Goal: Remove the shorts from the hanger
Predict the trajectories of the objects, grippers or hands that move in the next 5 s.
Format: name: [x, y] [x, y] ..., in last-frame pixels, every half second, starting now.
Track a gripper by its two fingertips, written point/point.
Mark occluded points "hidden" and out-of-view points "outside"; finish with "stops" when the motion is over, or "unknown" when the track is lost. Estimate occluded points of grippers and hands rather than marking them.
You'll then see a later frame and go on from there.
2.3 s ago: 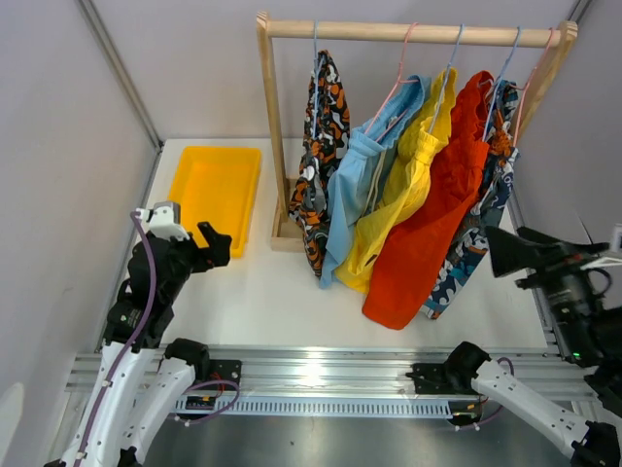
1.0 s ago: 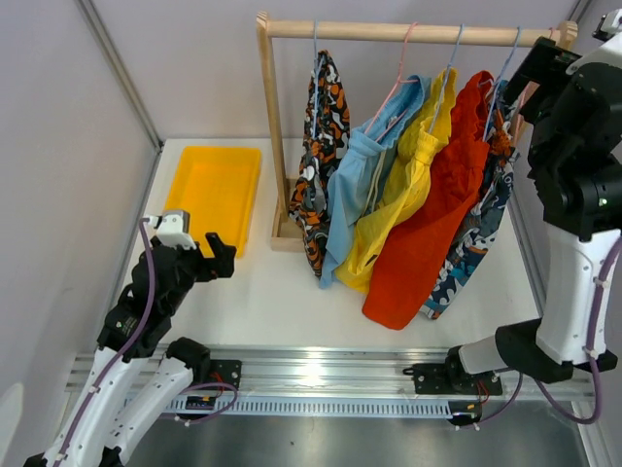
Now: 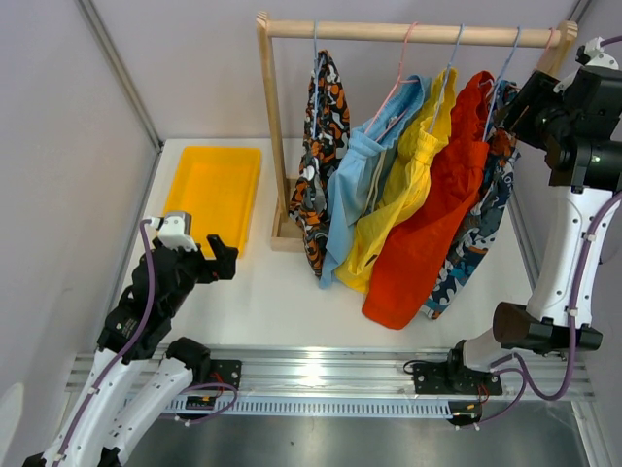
blue and orange patterned shorts: [474, 214] [481, 210] [489, 205] [489, 222] [482, 245] [485, 243] [486, 239] [484, 242] [465, 274] [465, 256] [458, 252]
pink wire hanger: [525, 97] [535, 98] [547, 99] [546, 129] [535, 163] [533, 170] [529, 176] [527, 181] [522, 206] [520, 232] [518, 216]
robot's left gripper: [201, 250]/[236, 249] [201, 250]/[236, 249] [202, 250]/[236, 250] [279, 216]/[308, 241] [417, 295]/[443, 340] [462, 290]/[494, 335] [463, 277]/[495, 316] [483, 297]/[483, 297] [450, 383]/[450, 383] [455, 336]/[455, 336] [428, 296]/[428, 296]
robot's right gripper: [501, 114]/[526, 126] [510, 121]/[510, 121] [526, 115]/[526, 115] [535, 159]/[535, 159] [521, 177]/[521, 177] [517, 189]/[517, 189] [512, 190]/[512, 190] [511, 195]/[511, 195] [508, 208]/[508, 208] [504, 226]/[504, 226] [519, 213]/[519, 213]

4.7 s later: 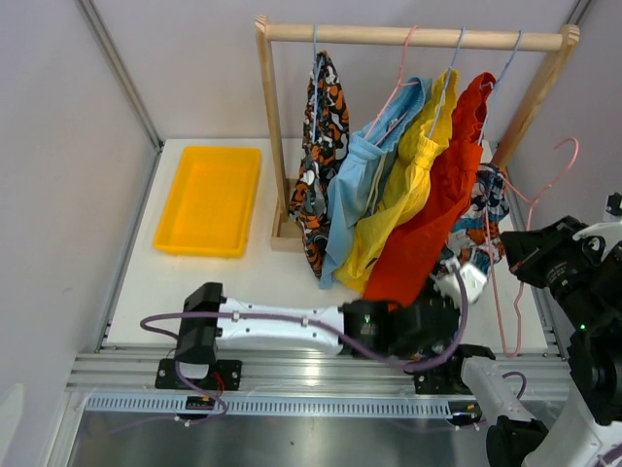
blue and orange patterned shorts: [468, 243] [454, 256] [450, 260] [431, 270] [432, 278] [422, 311] [418, 313] [412, 313] [364, 327] [275, 290] [212, 212]
red-orange shorts: [431, 212] [427, 212] [426, 211] [427, 191] [428, 195] [424, 212] [424, 212] [423, 211] [426, 212] stops
pink wire hanger: [520, 238] [517, 206] [504, 245] [498, 250] [522, 193] [527, 136] [513, 112] [510, 116] [519, 120] stops
robot's left gripper: [455, 292]/[455, 292] [419, 332]/[419, 332] [433, 331]/[433, 331] [410, 238]/[410, 238] [397, 308]/[397, 308] [367, 368]/[367, 368] [358, 369]/[358, 369] [356, 366]/[356, 366] [319, 321]/[319, 321] [228, 221]/[228, 221] [179, 142]/[179, 142]
robot's right gripper: [507, 231]/[507, 231] [517, 195]/[517, 195] [484, 242]/[484, 242] [480, 245]/[480, 245] [509, 190]/[509, 190] [518, 144]/[518, 144] [506, 114]/[506, 114] [499, 117]/[499, 117] [493, 140]/[529, 162] [522, 173]/[563, 200] [513, 200]/[553, 225]

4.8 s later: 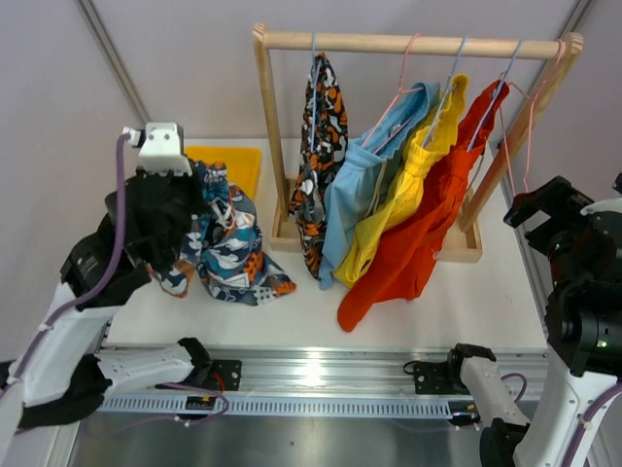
blue and orange patterned shorts: [220, 238] [199, 164] [207, 186] [212, 202] stops
red-orange shorts: [426, 216] [426, 216] [426, 216] [426, 216] [426, 216] [427, 215] [438, 209] [448, 214] [451, 225] stops
pink wire hanger: [525, 122] [521, 122] [517, 122] [514, 122] [511, 125] [515, 125] [518, 125] stops
blue wire hanger: [491, 100] [491, 100] [491, 100] [491, 100] [491, 100] [494, 99] [505, 93] [511, 110] [507, 129] stops
robot's left gripper: [193, 168]/[193, 168] [137, 58]/[137, 58] [196, 129]/[196, 129] [176, 147]/[212, 136] [171, 211]/[208, 202] [183, 237]/[219, 230] [254, 225]/[287, 242] [396, 257]/[423, 298] [456, 252]/[484, 299] [466, 261]/[485, 290] [467, 278]/[467, 278]
robot's right gripper: [520, 195]/[561, 221] [501, 207]/[541, 229] [493, 211]/[533, 231] [491, 173]/[531, 188] [472, 125]/[503, 138] [479, 120]/[479, 120] [482, 114]/[482, 114] [503, 131]/[503, 131] [488, 145]/[488, 145] stops

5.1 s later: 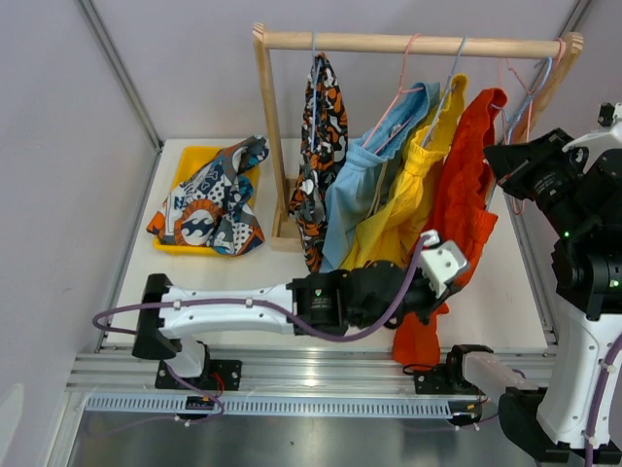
red-orange shorts: [452, 226] [438, 246] [425, 260] [422, 276] [415, 287] [376, 283] [305, 250] [190, 194] [189, 168] [212, 192] [214, 199]
yellow shorts: [401, 193] [397, 202] [399, 199] [399, 201] [397, 201] [398, 192] [386, 182] [382, 198] [389, 204] stops
light blue shorts: [367, 177] [367, 177] [367, 177] [367, 177] [367, 177] [364, 171] [352, 163] [350, 174] [355, 181] stops
black and orange camouflage shorts: [320, 165] [320, 165] [320, 165] [320, 165] [320, 165] [319, 160] [313, 149] [308, 161] [309, 169] stops
blue wire hanger: [507, 131] [496, 163] [503, 215] [505, 172] [500, 127] [495, 117] [495, 118] stops
robot's left gripper: [462, 288]/[462, 288] [439, 344]/[439, 344] [437, 221]/[437, 221] [414, 319]/[414, 319] [376, 335]/[376, 335] [318, 282]/[318, 282] [221, 186]/[221, 186] [137, 69]/[137, 69] [171, 42]/[171, 42] [184, 169]/[215, 158] [159, 159]/[197, 142]
robot's right gripper: [489, 147]/[489, 147] [487, 143]/[487, 143] [498, 211]/[498, 211] [500, 146]/[500, 146] [505, 101]/[505, 101] [484, 118]/[512, 138] [497, 177]/[534, 196] [481, 200]/[516, 219] [470, 207]/[504, 225] [472, 202]/[506, 217] [463, 156]/[490, 158]

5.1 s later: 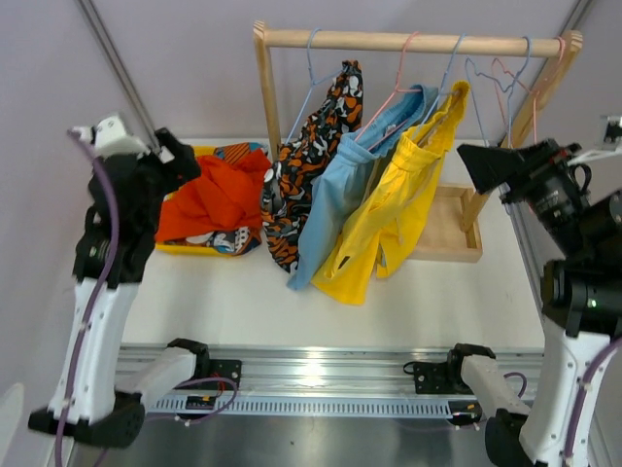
yellow shorts: [389, 204] [389, 204] [389, 204] [399, 191] [423, 182] [433, 187] [442, 190] [439, 207] [429, 215] [417, 232] [403, 264]
light blue shorts: [354, 182] [354, 182] [354, 182] [363, 193] [374, 201] [380, 200] [382, 198] [380, 195] [377, 194] [380, 190] [376, 182]
blue wire hanger: [497, 122] [494, 122] [494, 122] [494, 123] [498, 124] [504, 124] [511, 126] [504, 124] [499, 123] [505, 122] [505, 122]
blue wire hanger: [437, 98] [437, 98] [437, 98] [430, 96] [452, 88] [465, 96] [466, 104] [458, 128] [452, 145] [453, 207] [444, 188]
robot's left gripper: [153, 165]/[192, 148] [168, 233]/[204, 222] [174, 241]/[210, 231] [186, 235]/[222, 230] [290, 189]/[316, 218] [409, 239]/[432, 273] [439, 245]/[439, 246] [423, 286]/[423, 286] [416, 312]/[416, 312] [396, 219]/[396, 219] [378, 266]/[378, 266]
robot's right gripper: [463, 142]/[487, 146] [414, 113]/[436, 121] [408, 106]/[425, 113] [412, 118]/[412, 118] [434, 105]/[434, 105] [442, 120]/[442, 120] [445, 124]/[445, 124] [442, 120]/[442, 120] [439, 131]/[439, 131] [436, 215]/[436, 215] [424, 157]/[424, 157]

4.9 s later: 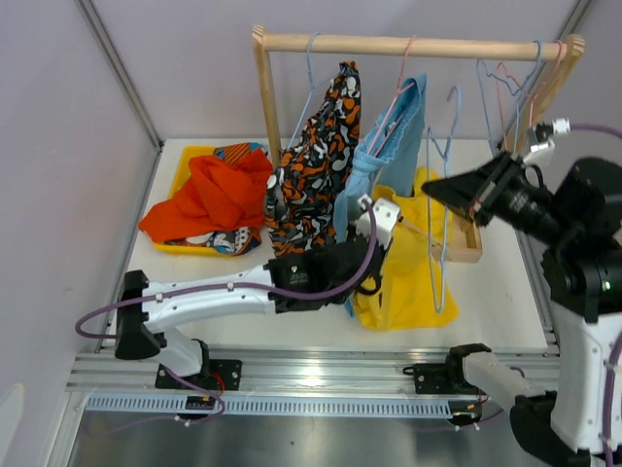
yellow shorts: [406, 261] [390, 275] [370, 283] [324, 277] [255, 254] [198, 234] [191, 202] [203, 195] [210, 204] stops
light blue shorts: [377, 183] [372, 179] [370, 174] [367, 172] [358, 176] [361, 185] [366, 200] stops
black and orange camouflage shorts: [313, 175] [312, 175] [310, 170] [308, 158] [304, 147] [305, 163] [307, 179] stops
pink wire hanger: [521, 122] [517, 125] [522, 133] [529, 138] [526, 133] [525, 131] [525, 133] stops
blue wire hanger: [505, 122] [504, 125] [508, 131] [511, 135] [508, 133] [510, 131] [507, 131] [505, 133] stops
blue wire hanger: [440, 199] [458, 149] [465, 124] [460, 124] [458, 122] [459, 122] [457, 122] [457, 122] [457, 123] [455, 124] [436, 119]
robot's left gripper: [383, 243]/[383, 243] [345, 317]/[345, 317] [330, 295]/[330, 295] [270, 233]/[270, 233] [184, 206]/[184, 206] [159, 144]/[159, 144] [126, 68]/[126, 68] [185, 78]/[185, 78] [196, 163]/[229, 157] [166, 187]/[205, 178] [181, 223]/[218, 217]
robot's right gripper: [423, 183]/[423, 183] [458, 108]/[458, 108] [452, 130]/[452, 130] [447, 138]/[462, 161] [453, 183]/[473, 199] [443, 200]/[462, 216] [433, 210]/[453, 223] [432, 213]/[452, 225] [443, 158]/[461, 166] [391, 119]/[410, 131] [367, 122]/[379, 127]

